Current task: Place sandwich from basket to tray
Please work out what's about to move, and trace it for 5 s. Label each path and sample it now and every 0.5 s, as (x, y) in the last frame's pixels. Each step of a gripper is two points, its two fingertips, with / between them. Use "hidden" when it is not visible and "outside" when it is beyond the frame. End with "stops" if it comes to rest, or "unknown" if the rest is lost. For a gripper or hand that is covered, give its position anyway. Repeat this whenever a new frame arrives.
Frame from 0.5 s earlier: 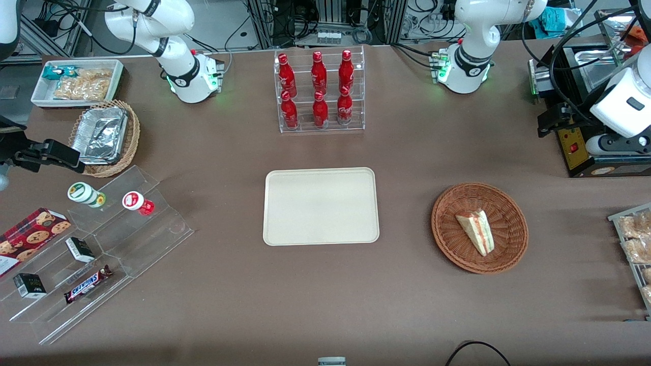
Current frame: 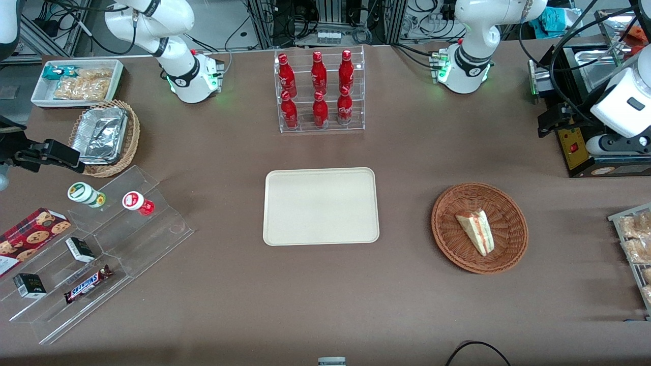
wedge sandwich: (476, 231) (476, 231) (476, 231) (476, 231) (476, 231) (469, 232) (410, 222) (344, 209) (327, 205) stops
gripper: (541, 134)/(585, 133) (522, 156)/(560, 147) (484, 199)/(512, 183) (469, 222)/(494, 207) (467, 228)/(490, 215) (469, 230)/(478, 224) (406, 208)/(412, 205) (334, 192)/(341, 191) (325, 190)/(331, 190) (323, 196)/(331, 196) (314, 196)/(339, 196)

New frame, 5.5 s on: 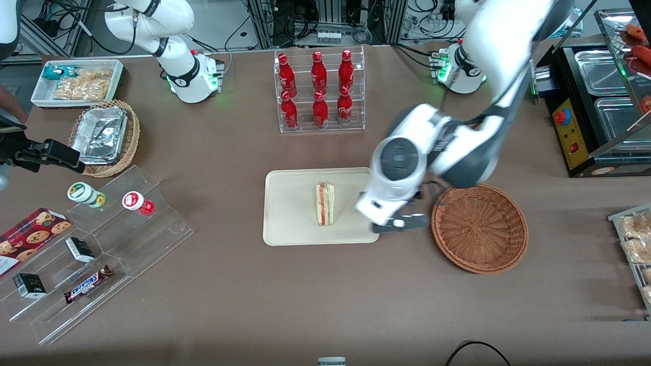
gripper: (378, 205)/(411, 200) (454, 183)/(490, 173) (494, 153)/(536, 144) (524, 150)/(566, 144) (535, 150)/(577, 145) (540, 150)/(582, 145) (542, 153)/(585, 147) (539, 154)/(583, 148) (543, 149)/(587, 143) stops

